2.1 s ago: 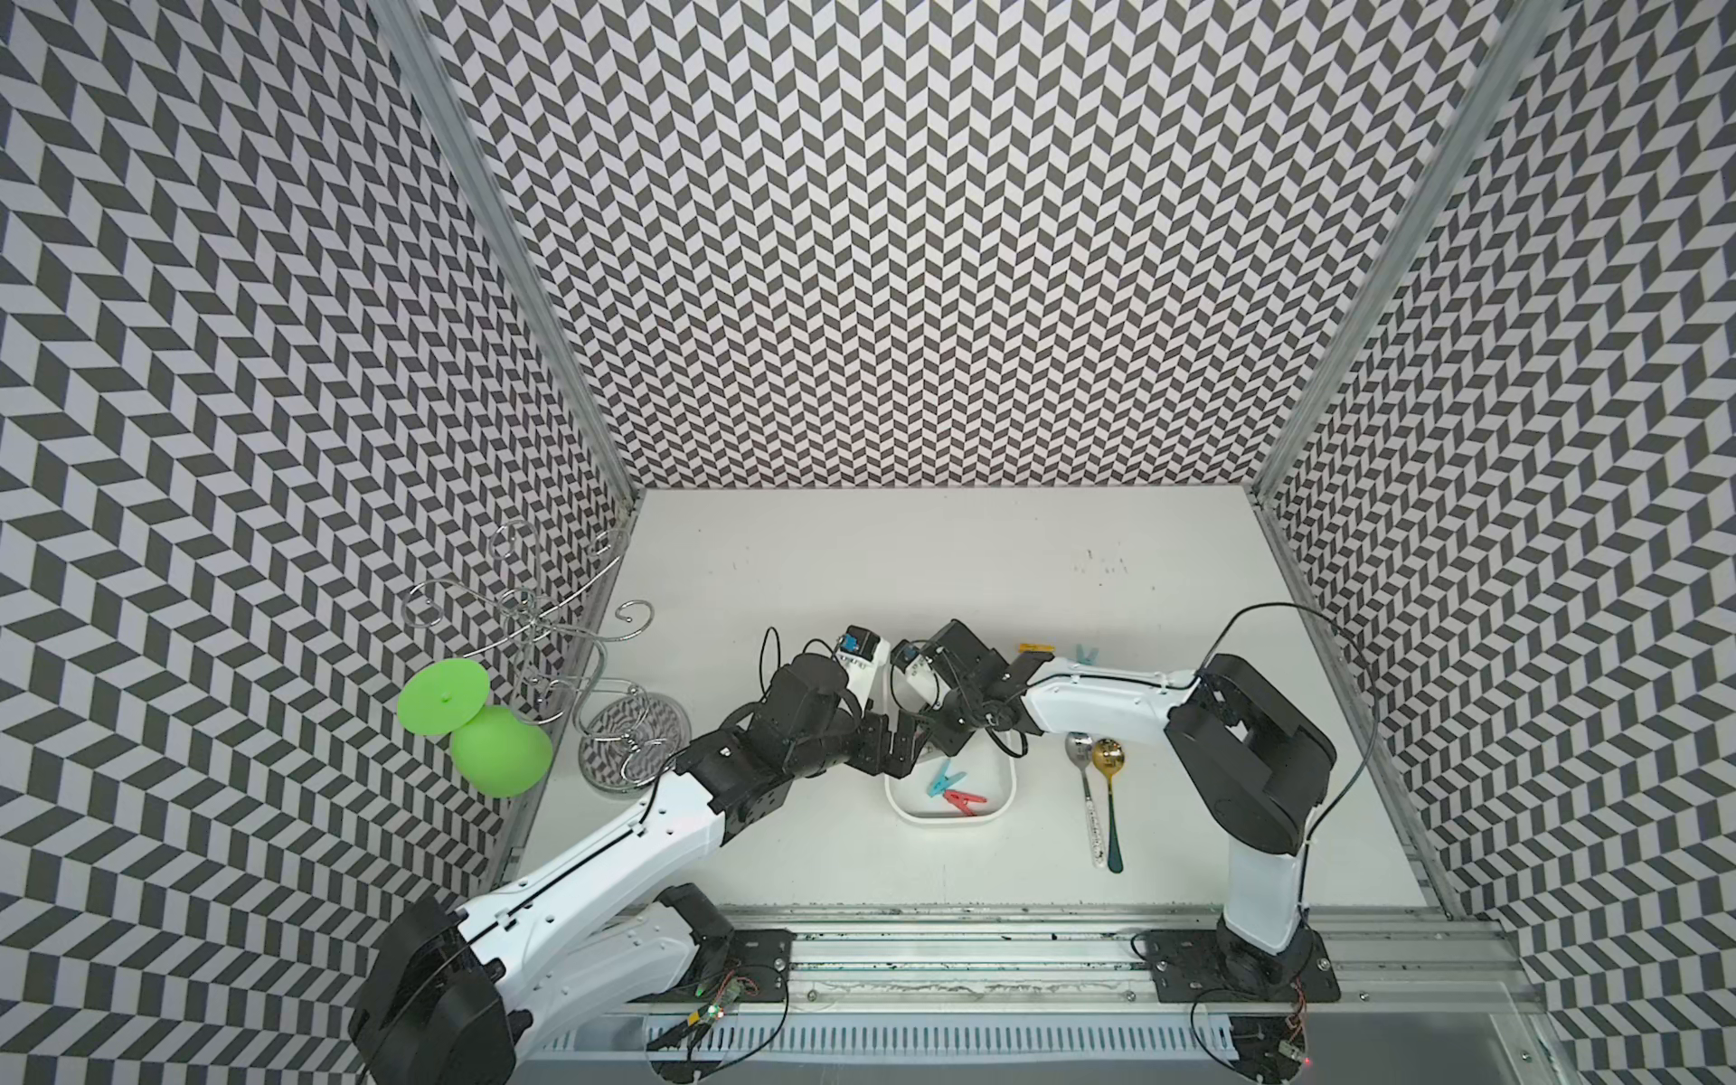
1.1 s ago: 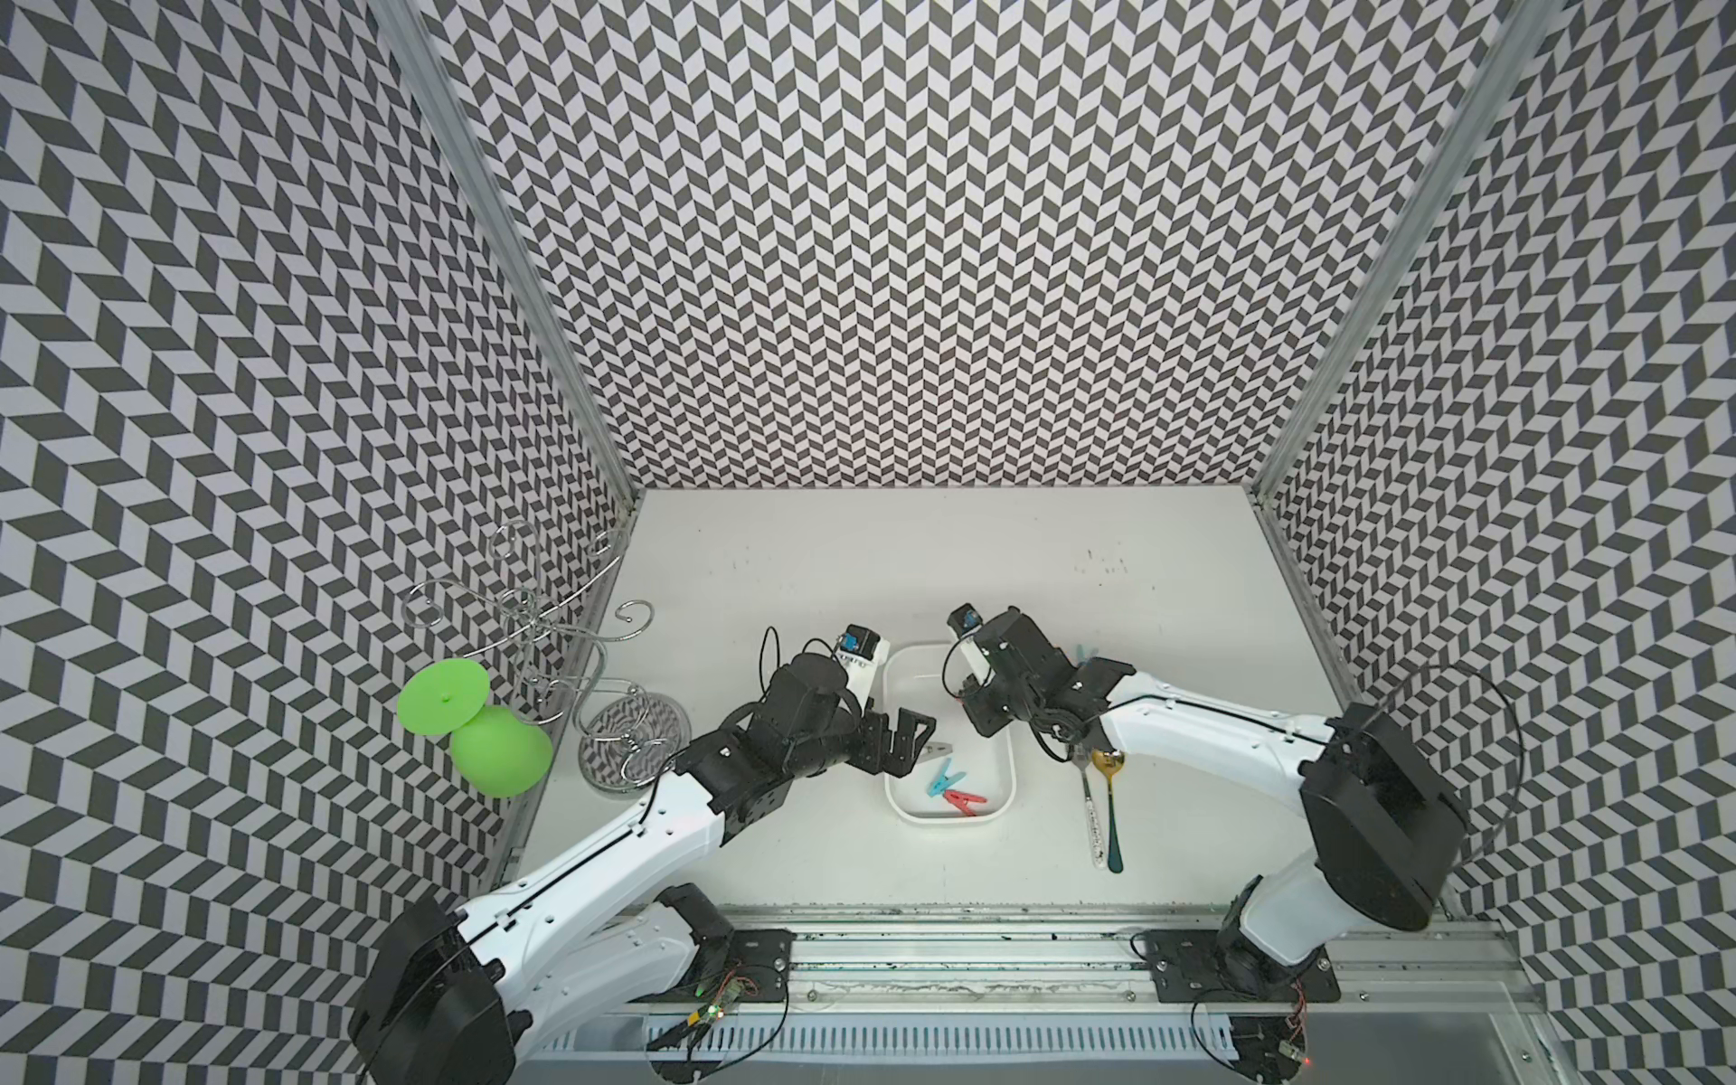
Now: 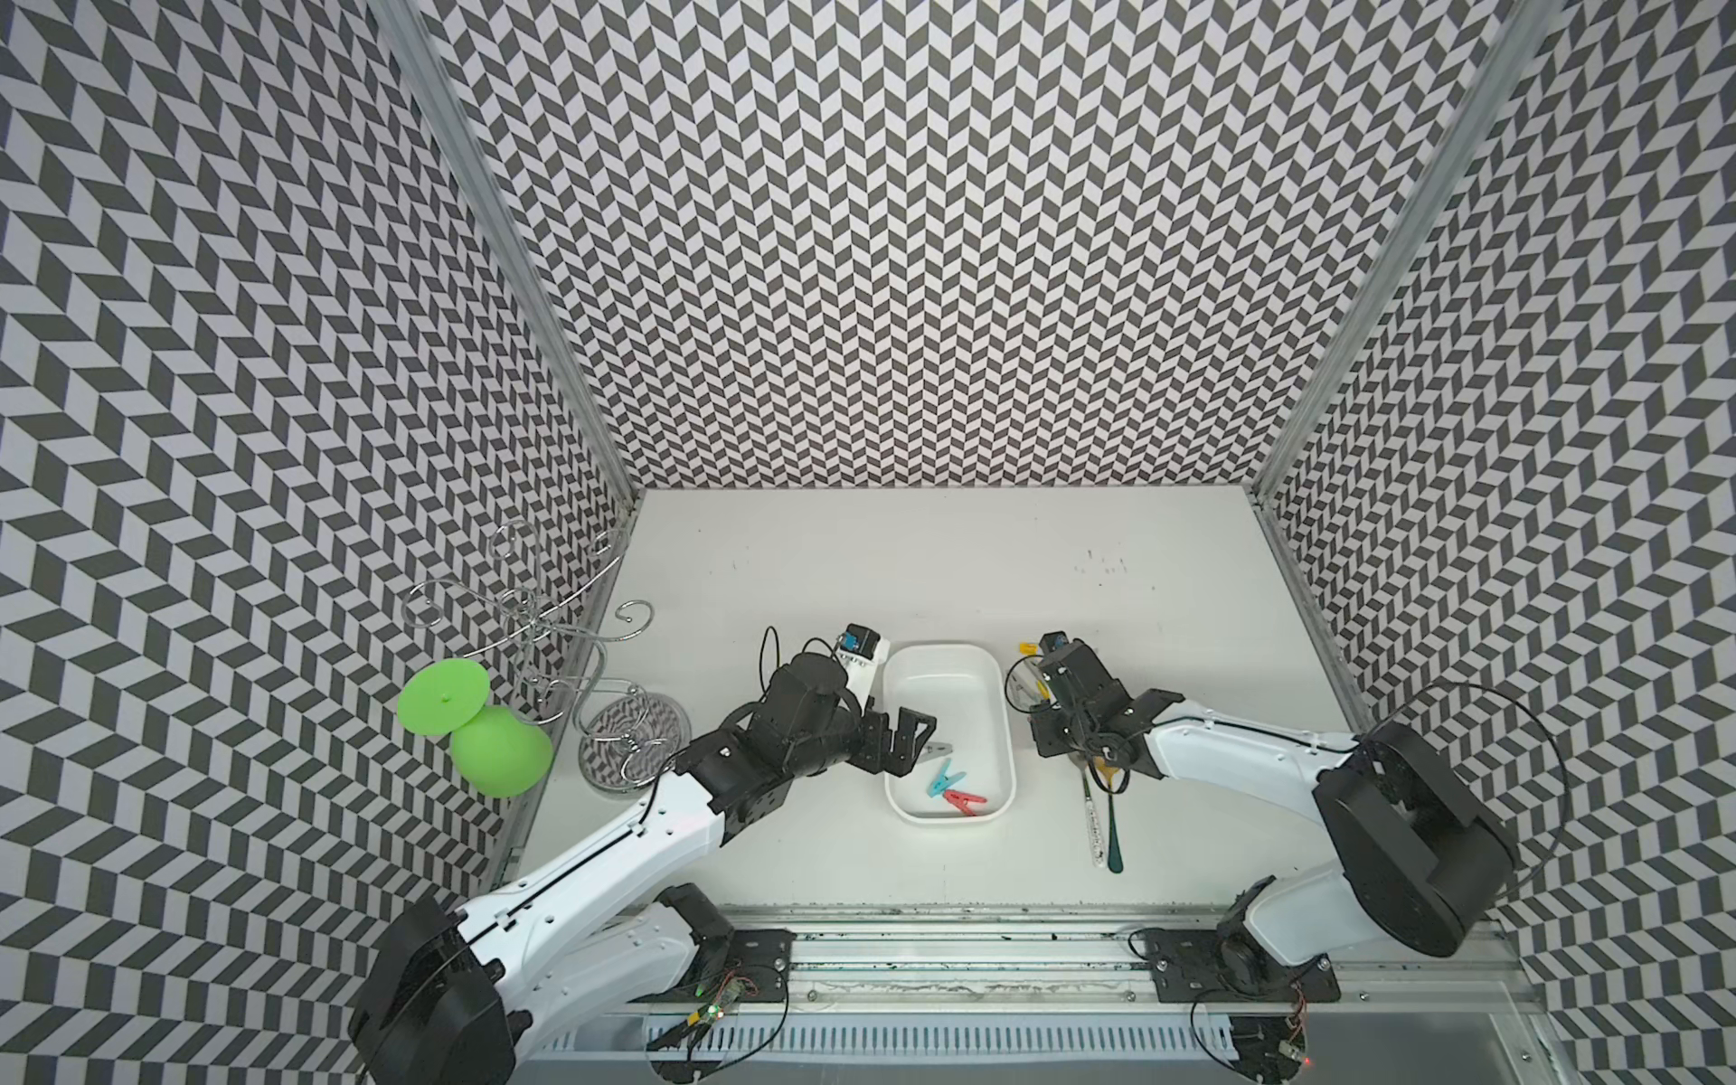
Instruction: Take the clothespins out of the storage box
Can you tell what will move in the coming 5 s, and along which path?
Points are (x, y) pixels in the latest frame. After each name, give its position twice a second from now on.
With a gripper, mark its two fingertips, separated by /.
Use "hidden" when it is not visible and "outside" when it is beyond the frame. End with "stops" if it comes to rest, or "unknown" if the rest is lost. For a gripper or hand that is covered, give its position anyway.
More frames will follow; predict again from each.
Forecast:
robot's right gripper: (1043, 719)/(1050, 718) (1027, 690)/(1040, 687) (962, 681)/(974, 671) (925, 741)/(936, 727) (920, 753)/(930, 739) (922, 742)/(923, 739) (964, 676)/(965, 675) (1071, 642)/(1073, 642) (1083, 663)/(1088, 663) (1039, 653)/(1050, 652) (944, 724)/(953, 714)

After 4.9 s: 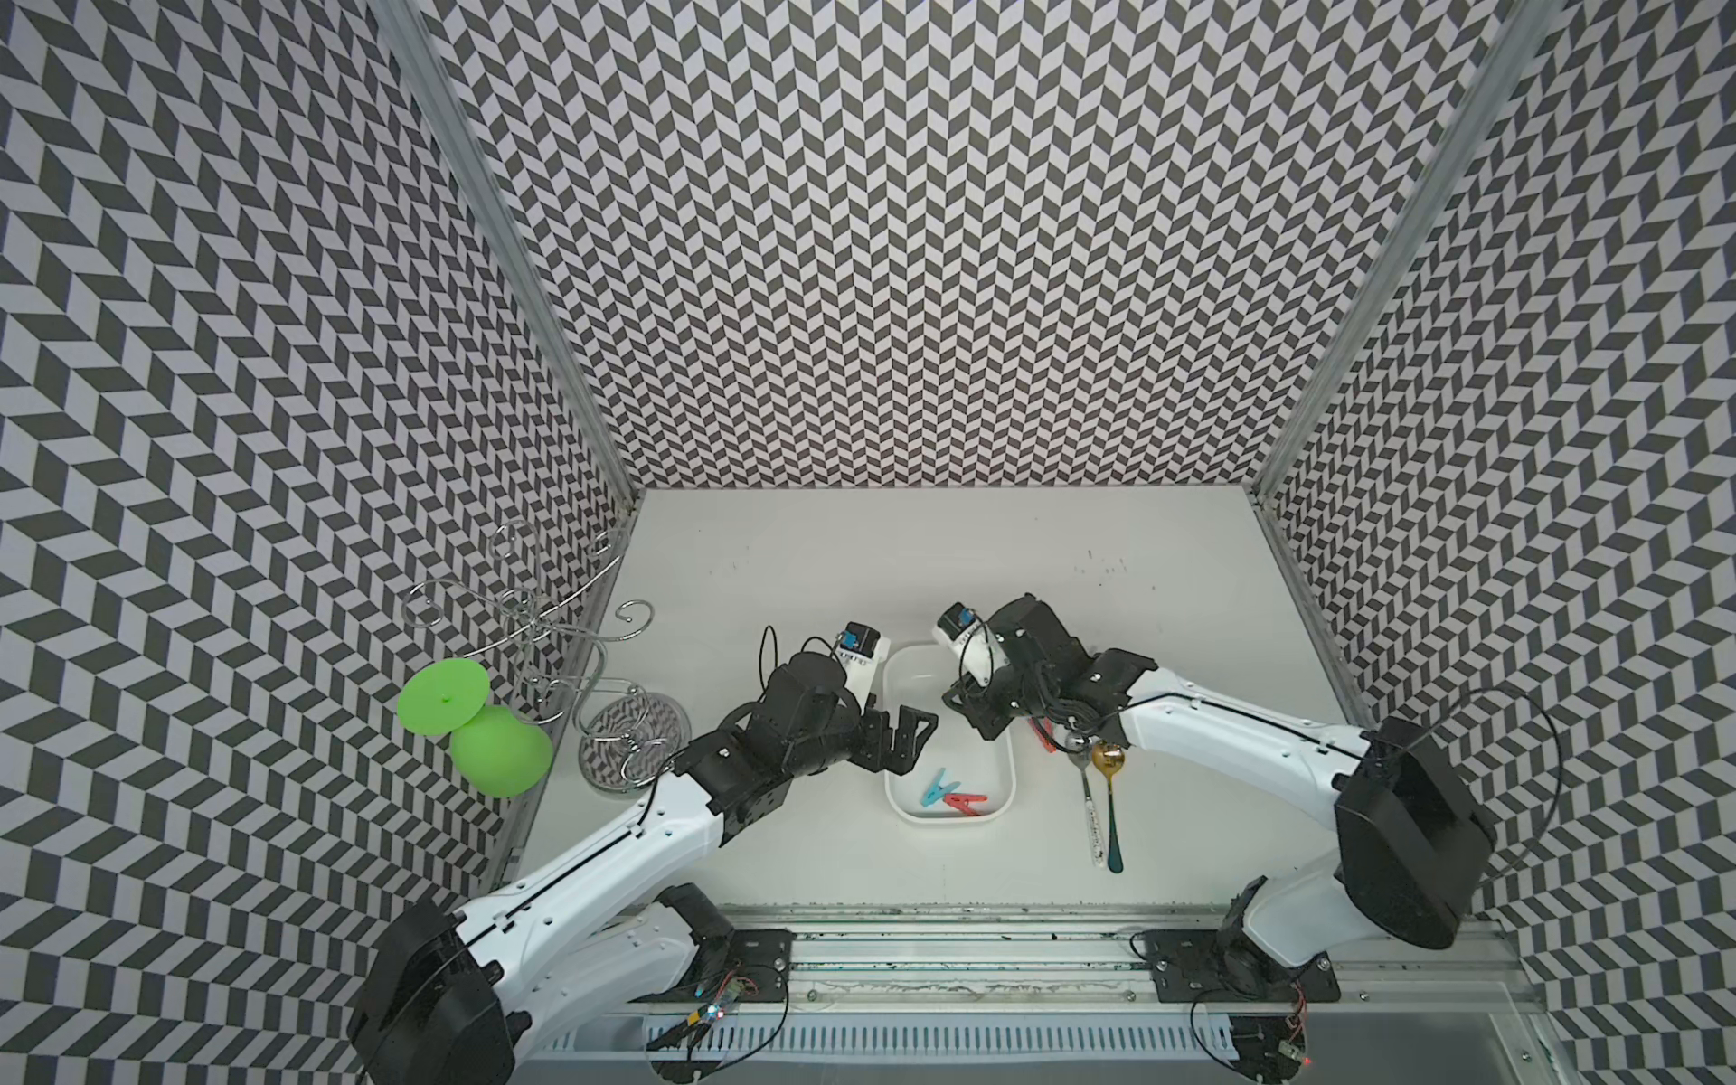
teal clothespin: (938, 787) (938, 787) hidden hidden hidden hidden hidden (968, 681) (1077, 640) hidden hidden
robot's right gripper: (948, 698)/(958, 689) (939, 775)/(956, 755) (930, 774)/(943, 758) (932, 749)/(935, 746) (925, 739)/(931, 734) (917, 753)/(927, 743) (923, 754)/(924, 753) (977, 680)/(978, 679) (1087, 661)/(1088, 661) (1094, 685)/(1100, 686) (1028, 686)/(1040, 682)

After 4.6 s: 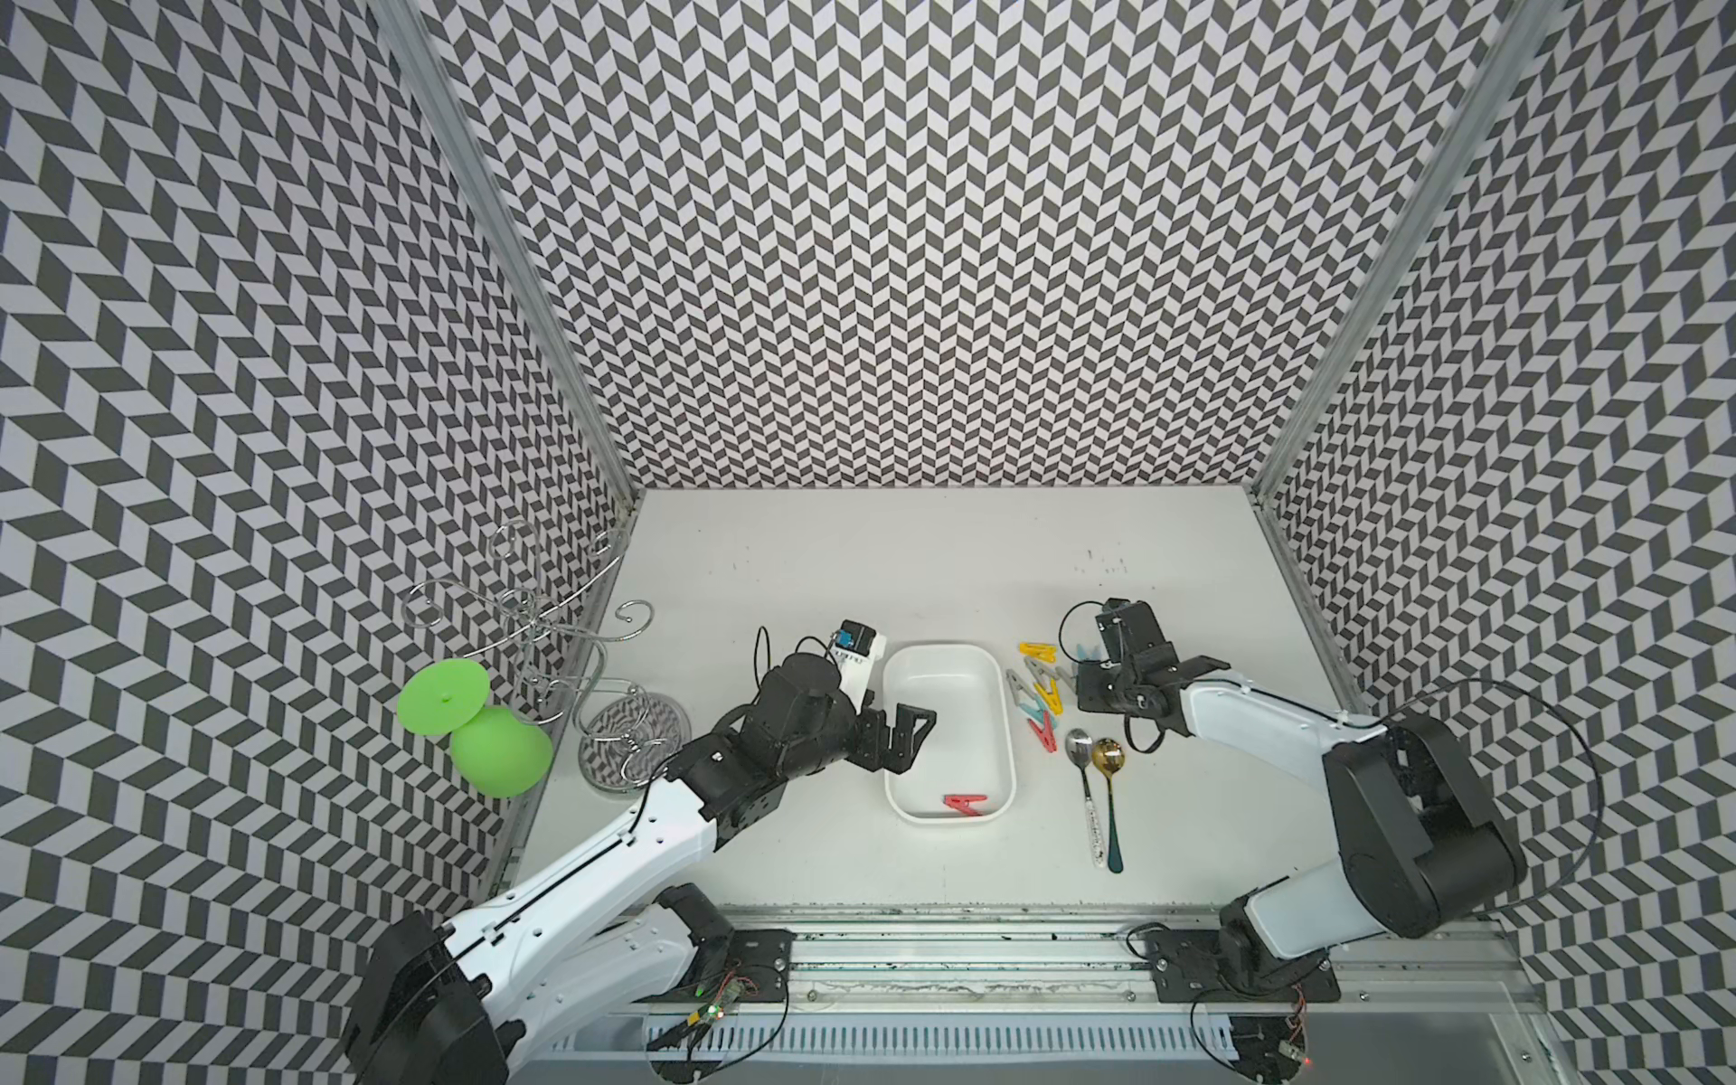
robot's left gripper: (875, 697)/(934, 719) (874, 692)/(934, 716) (863, 663)/(925, 697) (859, 656)/(921, 694) (858, 659)/(920, 696) (836, 660)/(898, 693) (838, 667)/(898, 701) (829, 660)/(887, 694) (789, 640)/(852, 666) stops
robot's right gripper: (1089, 685)/(1098, 685) (1009, 698)/(1021, 692) (952, 728)/(962, 719) (935, 767)/(947, 754) (946, 805)/(960, 785) (930, 732)/(946, 717) (982, 674)/(1004, 667) (979, 681)/(1005, 673) (1040, 621)/(1081, 615) (978, 681)/(999, 665) (954, 783)/(968, 754)

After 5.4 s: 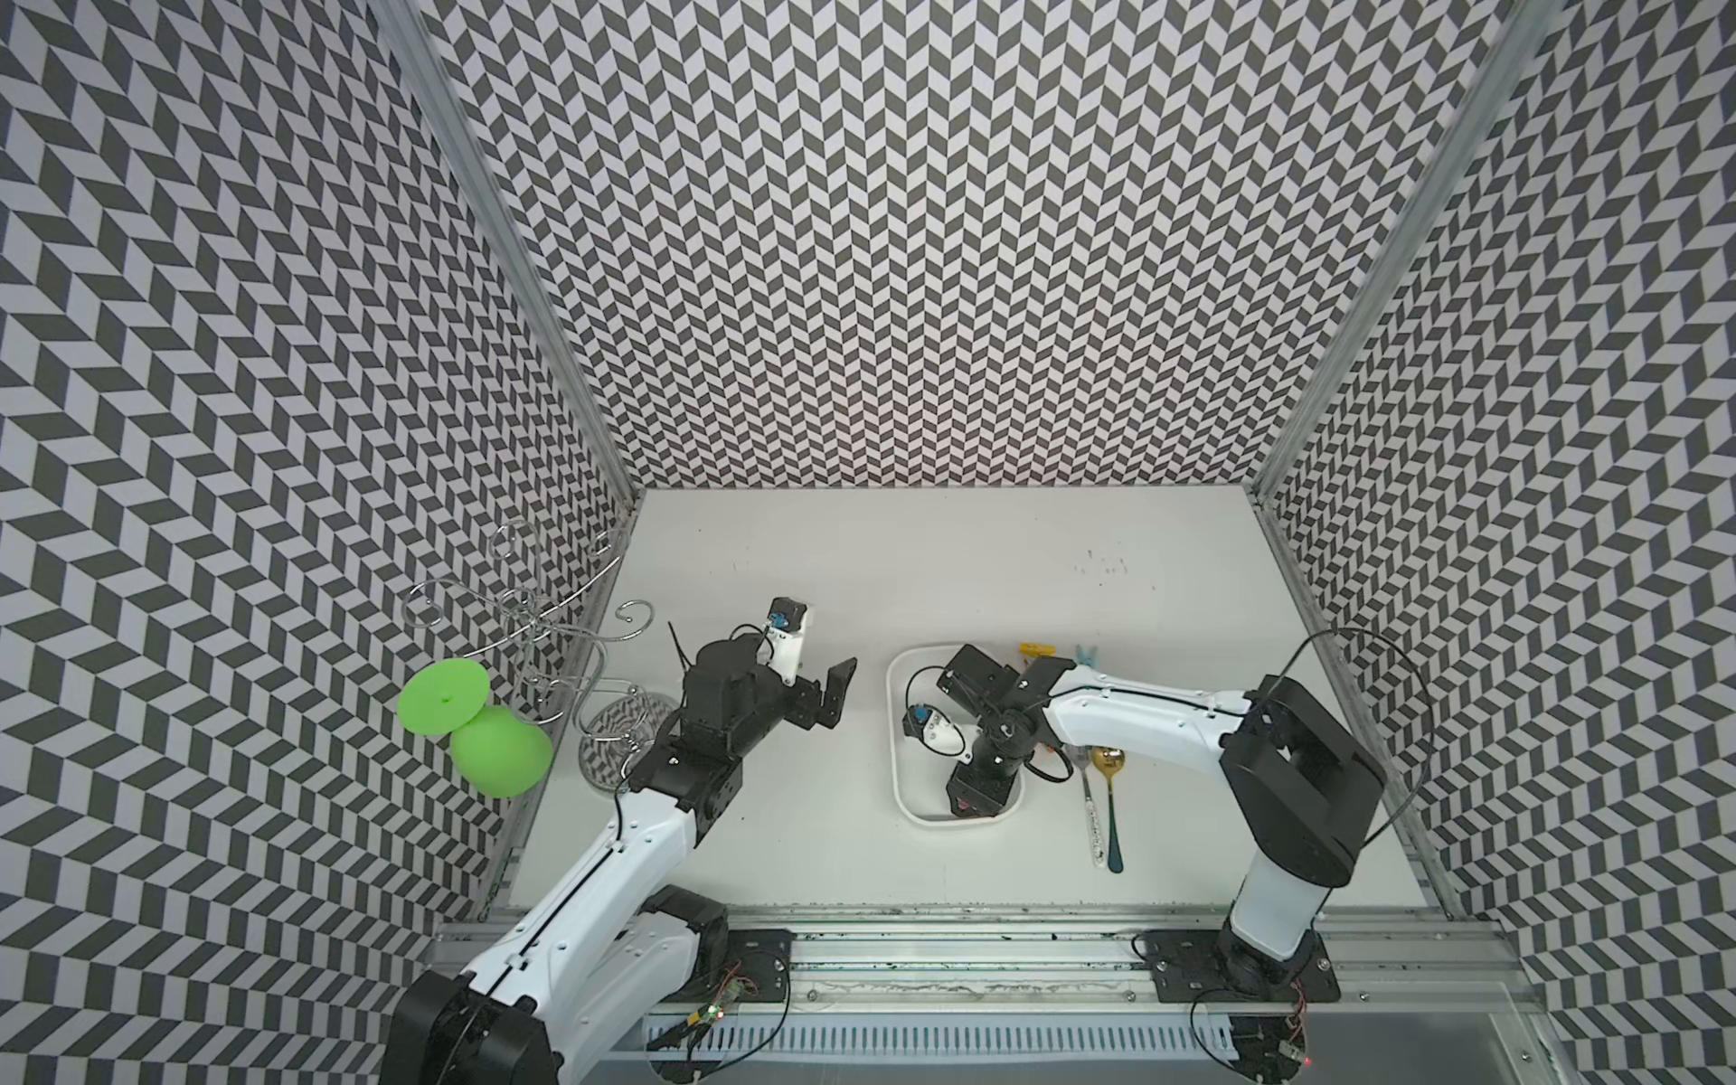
red clothespin: hidden (993, 803) (997, 725) (1073, 663) (1139, 711) stops
robot's left gripper: (791, 636)/(854, 663) (789, 639)/(852, 666) (786, 640)/(850, 667) (786, 642)/(850, 669) (779, 643)/(843, 669) (759, 641)/(825, 661) (733, 628)/(800, 641) (708, 629)/(774, 637) (730, 606)/(790, 617) stops
robot's right gripper: (957, 814)/(969, 784) (964, 795)/(966, 791) (962, 724)/(965, 721) (1070, 633)/(1073, 633) (1142, 690)/(1146, 691) (1137, 648)/(1172, 660) (1149, 600)/(1212, 612) (1134, 609)/(1197, 606) (1125, 627)/(1187, 615) stops

